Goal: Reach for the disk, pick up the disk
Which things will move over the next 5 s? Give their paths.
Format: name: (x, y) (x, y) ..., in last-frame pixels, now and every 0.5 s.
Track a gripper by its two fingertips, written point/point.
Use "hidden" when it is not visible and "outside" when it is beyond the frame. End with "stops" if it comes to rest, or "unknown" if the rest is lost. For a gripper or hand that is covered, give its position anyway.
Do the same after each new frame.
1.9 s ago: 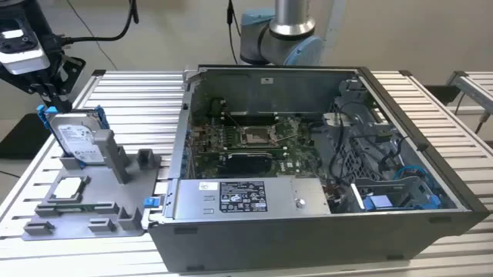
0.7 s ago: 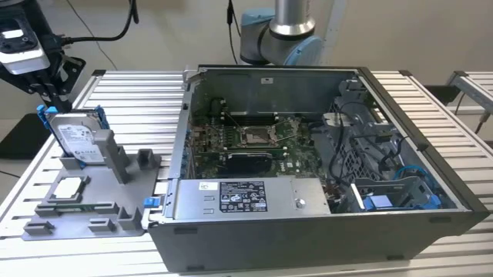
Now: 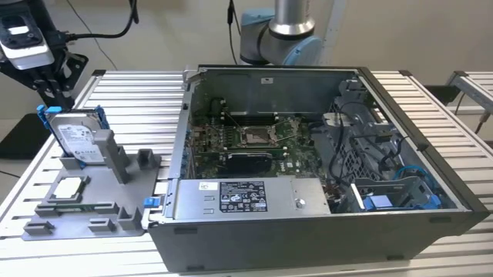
gripper: (71, 106)/(71, 106) (74, 102)/(74, 102) (74, 99)/(74, 99) (69, 98)/(69, 98) (64, 99)/(64, 99) (58, 102)/(58, 102) (53, 103)/(53, 103) stops

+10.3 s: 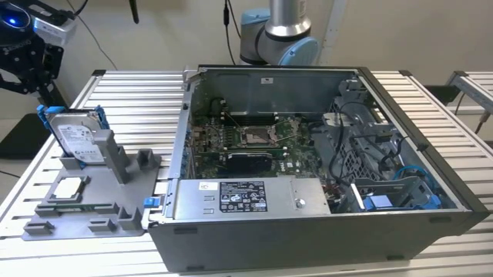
gripper: (51, 104)/(51, 104) (51, 105)/(51, 105) (51, 105)/(51, 105) (51, 105)/(51, 105) (52, 106)/(52, 106) (52, 106)/(52, 106) (61, 88)/(35, 115) (64, 89)/(39, 117) (67, 92)/(43, 119) (69, 95)/(47, 123) (71, 99)/(49, 126)

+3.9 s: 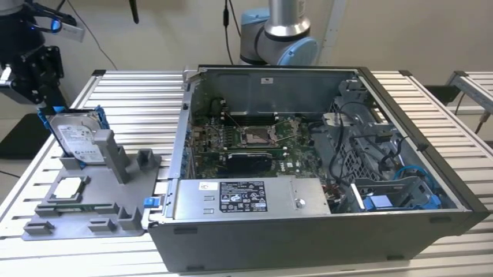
gripper: (66, 91)/(43, 118) (69, 95)/(46, 122) (70, 98)/(48, 126) (72, 102)/(50, 129) (73, 105)/(53, 133) (75, 109)/(55, 136) (77, 112)/(57, 140) (78, 115)/(60, 143) (80, 117)/(61, 145) (80, 117)/(62, 145) (74, 135)/(74, 135)

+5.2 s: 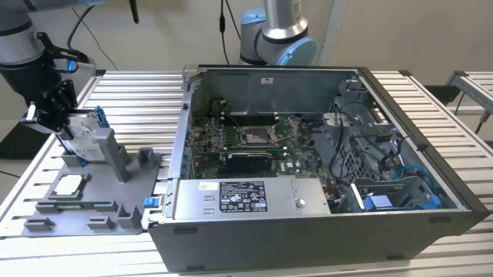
hard disk in blue caddy: (79, 136) (78, 134) (77, 131) (76, 128) (74, 126) (73, 122) (69, 117) (66, 110) (62, 102) (59, 95) (56, 88)
gripper: (74, 135)/(74, 135) (74, 135)/(74, 135) (74, 134)/(74, 134) (70, 130)/(70, 130) (66, 125)/(66, 125) (63, 121)/(63, 121) (59, 116)/(59, 116) (55, 110)/(55, 110) (49, 101)/(49, 101) (43, 91)/(43, 91) (38, 83)/(38, 83)

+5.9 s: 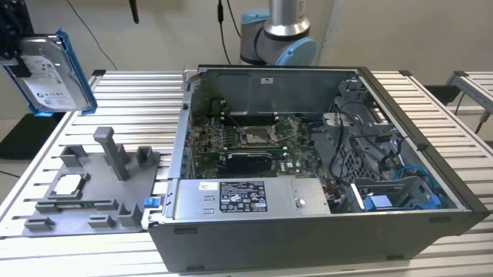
hard disk in blue caddy: (49, 75) (46, 69) (44, 63) (40, 56) (35, 48) (30, 39) (28, 34) (25, 29) (29, 29) (34, 29) (42, 29)
gripper: (31, 73)/(31, 73) (28, 67)/(28, 67) (25, 62)/(25, 62) (20, 55)/(20, 55) (14, 45)/(14, 45) (6, 33)/(6, 33) outside outside outside (8, 20)/(8, 20) (17, 20)/(17, 20)

